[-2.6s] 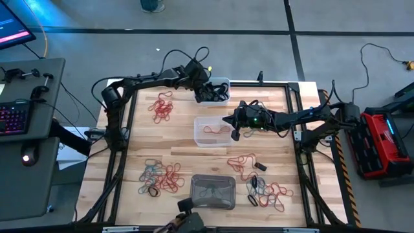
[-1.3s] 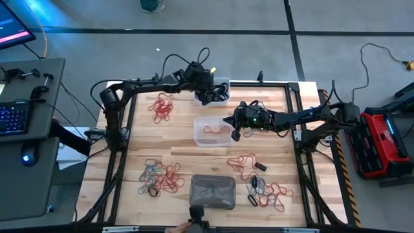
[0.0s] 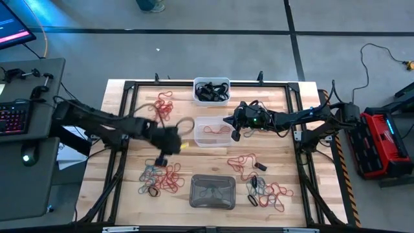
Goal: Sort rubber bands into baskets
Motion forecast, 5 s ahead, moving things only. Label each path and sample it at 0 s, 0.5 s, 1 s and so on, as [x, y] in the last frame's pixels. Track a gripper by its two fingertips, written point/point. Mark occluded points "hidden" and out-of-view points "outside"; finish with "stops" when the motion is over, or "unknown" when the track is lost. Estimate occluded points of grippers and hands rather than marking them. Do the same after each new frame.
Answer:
black rubber band: [153, 192] hidden hidden hidden hidden hidden hidden hidden hidden hidden [196, 117]
robot's left gripper: [178, 153]/[178, 153] [160, 185]/[160, 185] [158, 189]/[157, 193] [155, 188]/[153, 192] [154, 191]/[154, 191] [155, 188]/[154, 190] [157, 186]/[155, 189] [158, 189]/[157, 190] [159, 187]/[159, 187] [172, 167]/[172, 167] [193, 127]/[193, 127]

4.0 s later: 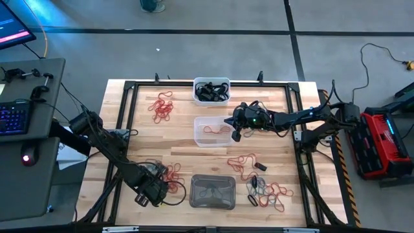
black rubber band: hidden hidden [196, 117] [205, 102] [212, 95] stops
robot's left gripper: [159, 187]/[159, 187] [172, 167]/[172, 167] [193, 127]/[193, 127] [202, 92]/[202, 92] [213, 86]/[213, 86] [215, 87]/[215, 89] [224, 87]/[224, 89] [230, 82]/[230, 82] [221, 82]/[221, 82] [207, 96]/[207, 96] [197, 108]/[197, 108]
robot's right gripper: [224, 121]/[224, 121] [224, 121]/[224, 121] [224, 121]/[224, 121] [224, 121]/[224, 121] [224, 121]/[224, 121] [224, 121]/[224, 121] [224, 122]/[224, 122] [232, 116]/[232, 116] [233, 114]/[233, 114] [237, 114]/[237, 114] [246, 110]/[249, 108]

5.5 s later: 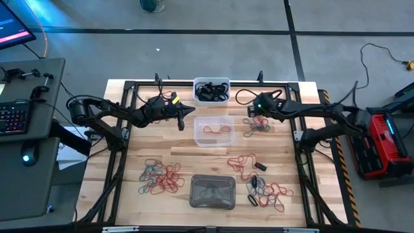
robot's right gripper: [256, 108]/[260, 107] [252, 111]/[256, 110] [252, 108]/[252, 108] [251, 107]/[252, 106] [251, 107]/[257, 105] [251, 109]/[254, 108] [242, 99]/[242, 99] [246, 105]/[250, 103] [246, 110]/[250, 107] [243, 104]/[244, 104] [244, 105]/[247, 103]

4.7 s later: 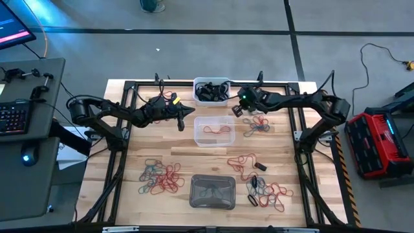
grey rubber band: [256, 111] [256, 111] [255, 110] [253, 109] [246, 106] hidden [241, 104] stops
robot's right gripper: [240, 101]/[241, 101] [244, 105]/[249, 102] [245, 109]/[249, 106] [245, 103]/[245, 103] [236, 97]/[237, 97] [231, 89]/[231, 89] [223, 84]/[223, 84] [219, 87]/[220, 86] [218, 89]/[220, 86] [214, 99]/[214, 99] [236, 124]/[236, 124]

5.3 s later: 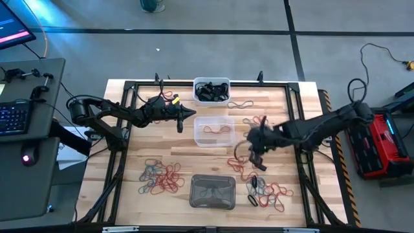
black rubber band: [261, 166] hidden hidden hidden hidden hidden hidden [210, 93] stops
robot's right gripper: [249, 149]/[249, 149] [262, 168]/[266, 162] [262, 170]/[265, 163] [264, 170]/[265, 168] [263, 158]/[263, 158] [244, 122]/[244, 122] [228, 99]/[228, 99] [226, 95]/[227, 94] [226, 97]/[229, 94] [225, 100]/[225, 100] [240, 124]/[240, 124]

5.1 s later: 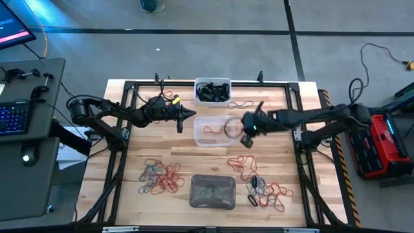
black rubber band: [254, 182] [254, 182] [254, 182] hidden [252, 177] [241, 138] [231, 108] [224, 96] [215, 92] stops
robot's right gripper: [242, 131]/[242, 131] [252, 167]/[252, 166] [254, 178]/[259, 175] [255, 178]/[256, 177] [254, 169]/[254, 169] [237, 134]/[237, 134] [234, 103]/[234, 103] [228, 92]/[228, 92] [224, 89]/[224, 88] [222, 91]/[225, 88] [225, 109]/[225, 108]

